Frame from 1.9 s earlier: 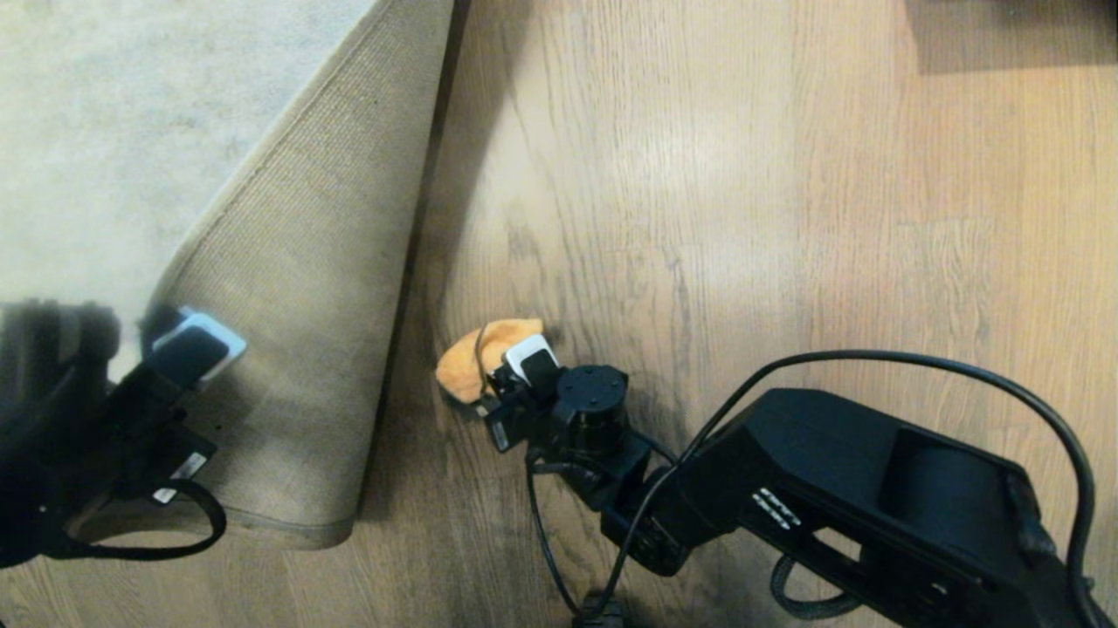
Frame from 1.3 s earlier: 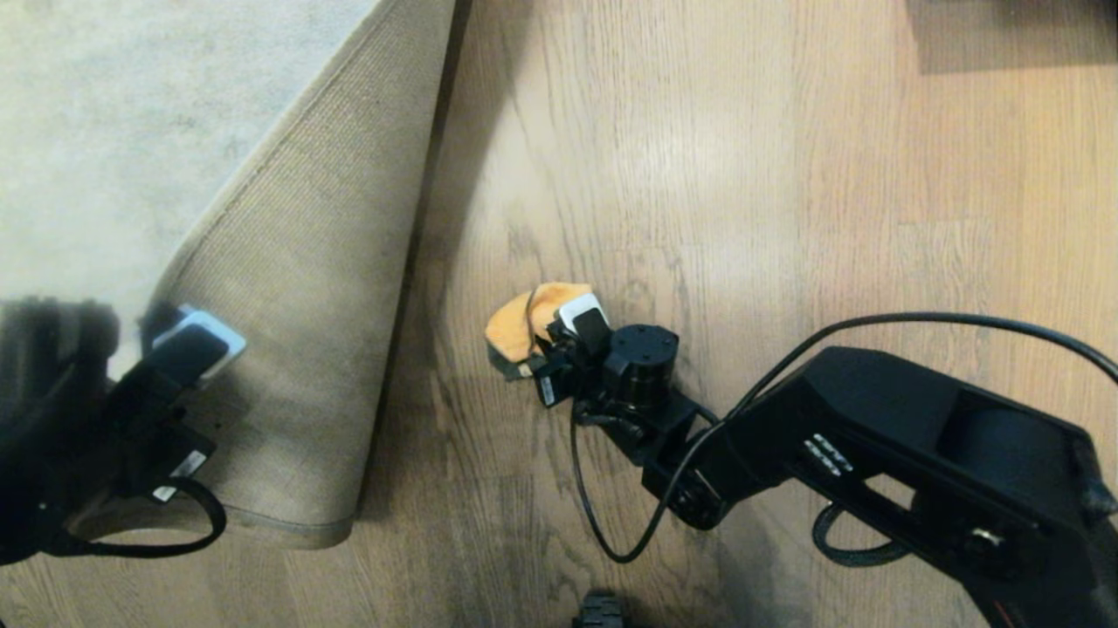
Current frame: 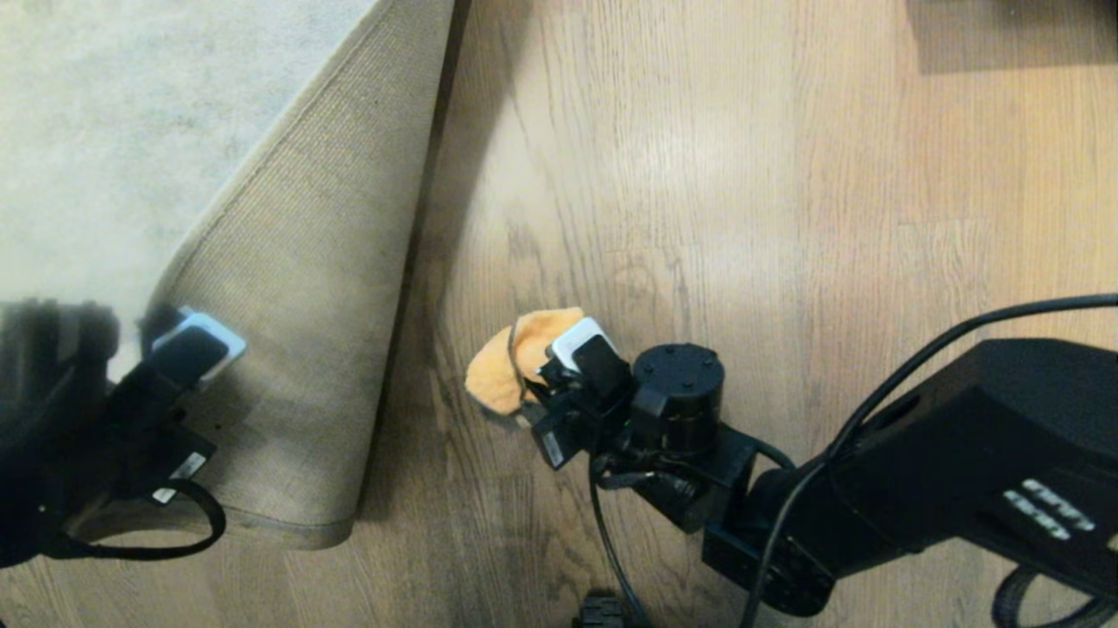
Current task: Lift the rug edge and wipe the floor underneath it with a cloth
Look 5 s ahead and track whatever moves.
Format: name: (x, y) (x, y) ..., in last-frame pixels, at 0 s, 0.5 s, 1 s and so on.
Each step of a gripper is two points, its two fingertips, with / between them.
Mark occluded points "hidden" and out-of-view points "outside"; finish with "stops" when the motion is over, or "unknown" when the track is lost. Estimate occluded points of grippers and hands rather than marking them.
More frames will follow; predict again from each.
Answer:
orange cloth: (528, 363) (512, 369) (496, 376) (500, 370) (519, 354) (537, 339) (512, 362) (485, 386) (514, 370) (604, 329) (630, 326)
robot's left gripper: (176, 419)/(184, 424) (171, 420)/(179, 425) (173, 422)/(181, 427) (173, 421)/(181, 426) (171, 424)/(179, 429) (168, 433)/(176, 438) stops
robot's right gripper: (532, 368)/(541, 362) (466, 386)/(475, 379) (475, 395)/(484, 389) (519, 367)/(528, 362) (601, 322)/(609, 318) (552, 340)/(561, 334) (462, 393)/(472, 385) (452, 413)/(461, 405) (514, 374)/(522, 368) (605, 329)/(613, 325) (646, 327)/(655, 322)

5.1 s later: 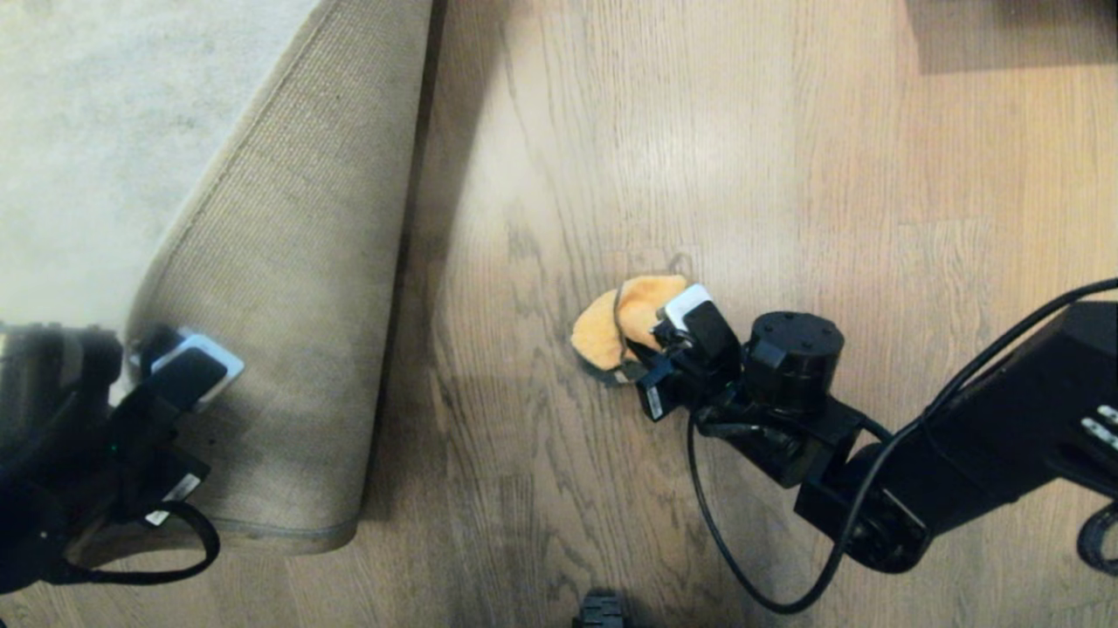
orange cloth: (632, 326) (488, 392) (449, 417) (518, 379) (582, 353) (646, 328) (673, 313) (779, 281) (916, 312) (1048, 404) (1093, 520)
robot's right gripper: (633, 333)/(642, 327) (492, 402)/(501, 394) (456, 423)/(464, 415) (521, 384)/(529, 378) (569, 355)/(577, 350) (650, 328)/(657, 324) (676, 314)/(685, 310) (743, 283)/(752, 278) (970, 292)/(985, 289) (1079, 413)/(1097, 411) outside

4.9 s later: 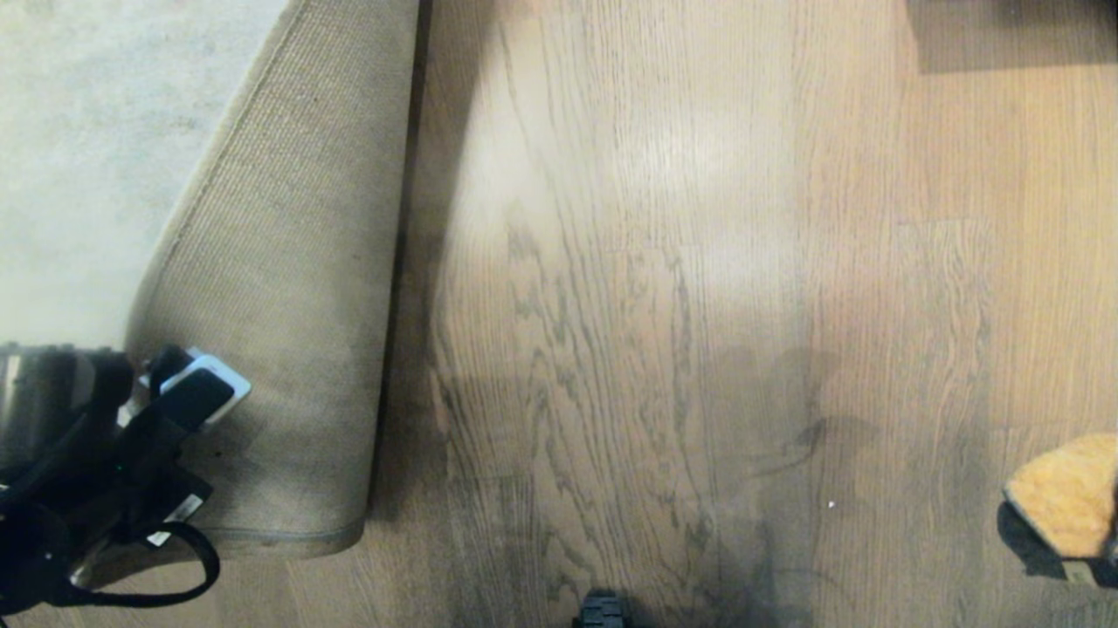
orange cloth: (1092, 506) (1103, 609) (1092, 608) (1086, 605) stops

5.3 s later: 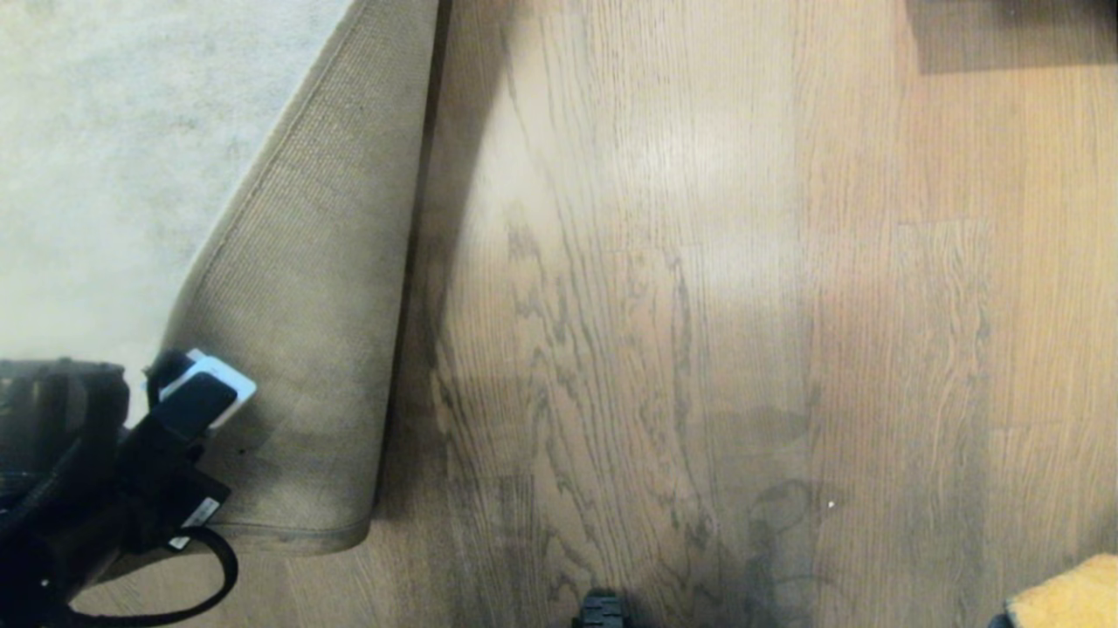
light gray rug: (208, 269) (208, 269) (208, 269) (240, 258) (268, 255) (288, 257) (297, 258) stops
robot's left gripper: (194, 458)/(202, 463) (198, 463)/(206, 467) (199, 466)/(207, 471) (178, 456)/(228, 486) (168, 438)/(251, 481) (174, 413)/(273, 456) (213, 409)/(312, 453) (277, 419)/(369, 463) (351, 446)/(407, 472) (427, 506)/(429, 507) (453, 525)/(455, 526)

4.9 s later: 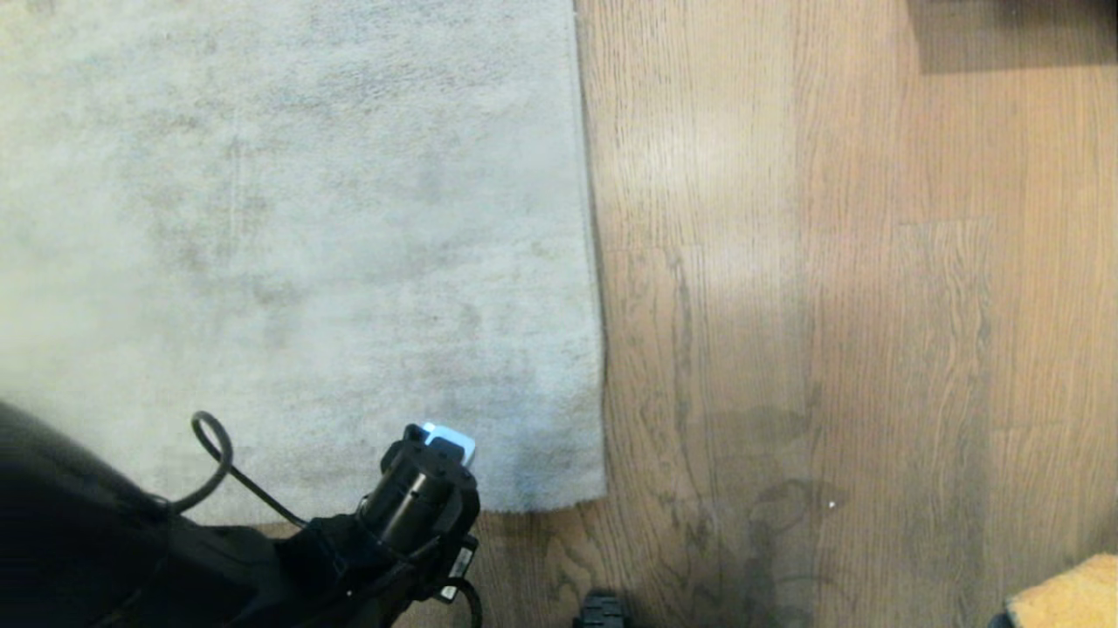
robot's left gripper: (440, 526)/(442, 527) (502, 507)/(504, 507) (517, 507)/(519, 508) (508, 519)/(509, 520) (520, 492)/(522, 492) (525, 478)/(527, 478) (518, 452)/(520, 452) (482, 414)/(484, 415) (402, 400)/(405, 400) (298, 422)/(301, 422) (226, 474)/(229, 475)

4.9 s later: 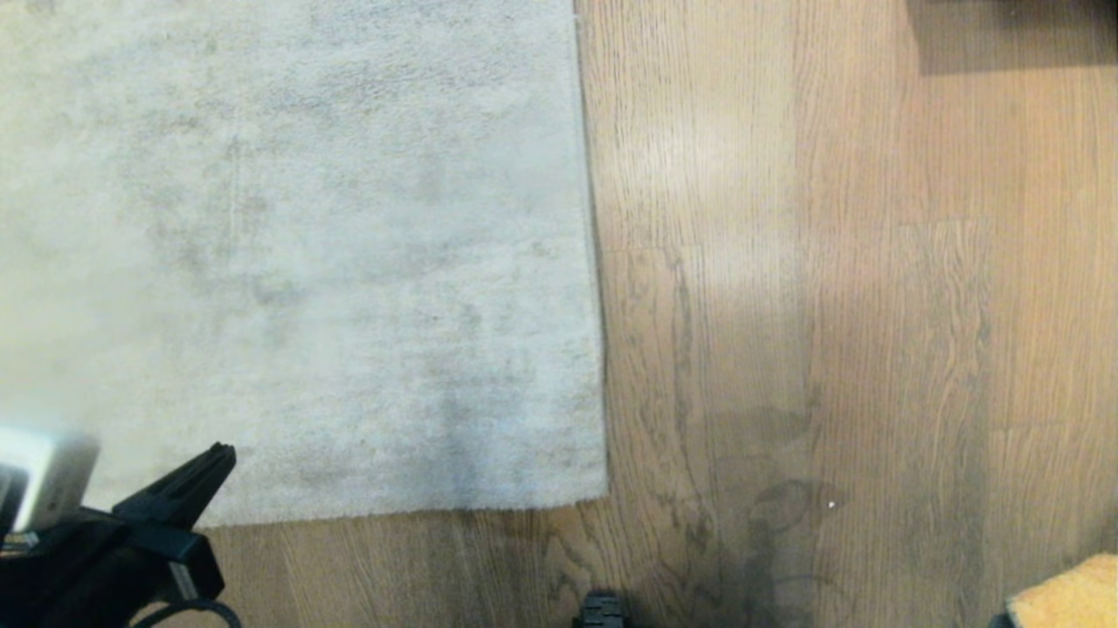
robot's left gripper: (246, 457)/(249, 457) (176, 546)/(179, 547) outside outside outside outside outside stops

